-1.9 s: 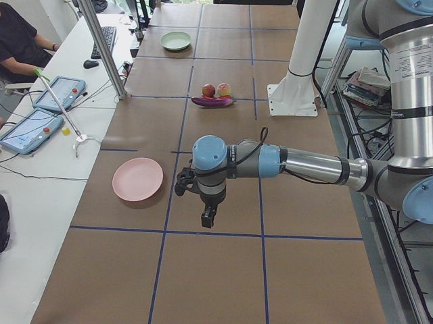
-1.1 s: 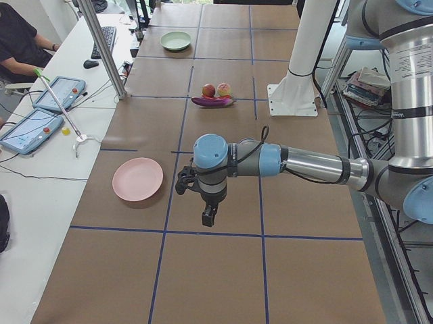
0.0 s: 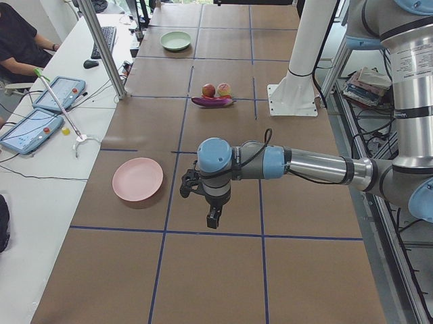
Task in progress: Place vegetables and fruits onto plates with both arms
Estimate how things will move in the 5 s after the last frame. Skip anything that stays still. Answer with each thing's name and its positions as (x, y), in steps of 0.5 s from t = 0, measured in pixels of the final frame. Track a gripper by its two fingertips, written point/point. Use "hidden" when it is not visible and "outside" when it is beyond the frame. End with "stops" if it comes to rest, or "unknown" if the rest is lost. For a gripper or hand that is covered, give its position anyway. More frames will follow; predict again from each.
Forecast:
red pomegranate: (208, 90) (208, 90) (208, 90) (208, 90) (208, 90) (208, 90) (207, 87) (202, 77) (193, 62) (179, 39) (179, 37)
robot's left gripper: (215, 224)/(222, 200) (213, 221)/(221, 198) (213, 222)/(221, 199) (213, 222)/(221, 199) (212, 221)/(220, 198) (212, 219)/(220, 197) (212, 218)/(220, 195) (212, 218)/(220, 195) (211, 214)/(220, 192) (209, 198)/(217, 177) (200, 159)/(207, 141)
robot's right gripper: (221, 11)/(219, 7) (215, 20)/(213, 17) (206, 45)/(207, 42) (203, 75)/(206, 71) (204, 89)/(208, 85) (207, 94)/(211, 88) (207, 95)/(211, 90) (203, 88)/(206, 83) (192, 65)/(195, 58) (180, 44)/(180, 36) (177, 36)/(176, 27)

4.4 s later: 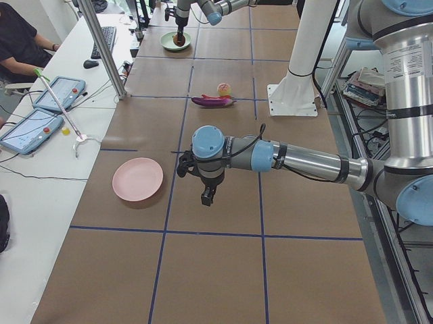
purple eggplant: (212, 102) (213, 101) (213, 101) (213, 101) (213, 101) (214, 101) (213, 101) (211, 101) (208, 101) (195, 105) (168, 114)
robot's left gripper: (210, 201)/(218, 180) (201, 165)/(208, 147) (206, 126)/(211, 112) (221, 112)/(224, 99) (221, 112)/(225, 100) (223, 112)/(227, 100) (227, 110)/(231, 100) (227, 110)/(230, 102) (221, 107)/(223, 103) (208, 106)/(209, 102) (177, 123)/(178, 119)
robot's right gripper: (181, 47)/(182, 39) (177, 36)/(176, 28) (179, 37)/(178, 28) (178, 38)/(177, 29) (177, 36)/(176, 29) (178, 35)/(176, 28) (179, 35)/(178, 28) (180, 35)/(179, 28) stops

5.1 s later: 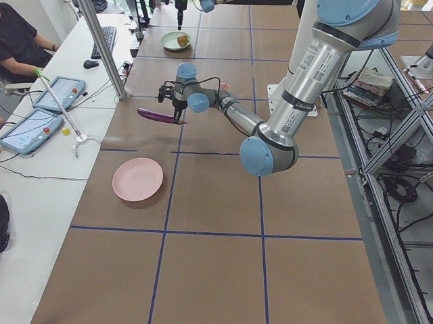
yellow-pink peach: (224, 90) (224, 90) (224, 90) (224, 90) (224, 90) (224, 90) (223, 88) (221, 84) (201, 65) (179, 42) (171, 34)
purple eggplant: (160, 117) (146, 144) (131, 171) (124, 184) (127, 178) (131, 171) stops
robot's left gripper: (167, 132)/(168, 128) (143, 164)/(144, 160) (139, 185)/(141, 180) (140, 183)/(145, 169) (141, 178)/(145, 162) (141, 175)/(144, 159) (142, 171)/(145, 155) (157, 153)/(157, 137) (182, 127)/(181, 112) (210, 110)/(211, 97) (224, 102)/(226, 91)
robot's right gripper: (184, 34)/(185, 29) (192, 39)/(194, 35) (201, 50)/(204, 47) (212, 68)/(216, 64) (216, 86)/(222, 79) (219, 93)/(225, 84) (221, 96)/(226, 87) (220, 92)/(224, 86) (199, 71)/(204, 65) (175, 46)/(179, 39) (165, 35)/(167, 29)

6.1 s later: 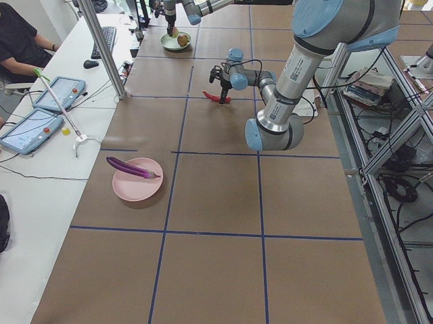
red chili pepper: (217, 98) (195, 103) (172, 109) (145, 146) (127, 174) (130, 182) (133, 190) stops
robot's left gripper: (221, 104)/(222, 99) (212, 101)/(213, 99) (179, 113)/(179, 110) (141, 157)/(142, 153) (135, 180)/(137, 176) (133, 184)/(138, 170) (135, 192)/(142, 173) (151, 191)/(159, 170) (182, 212)/(189, 189) (197, 223)/(202, 199) (200, 221)/(205, 198)
robot's right gripper: (174, 39)/(176, 32) (169, 29)/(172, 21) (175, 14)/(179, 10) (183, 11)/(186, 8) (186, 12)/(189, 8) (190, 11)/(192, 7) (196, 6)/(197, 2) (206, 5)/(206, 0) (216, 0)/outside (222, 2)/outside (224, 3)/outside

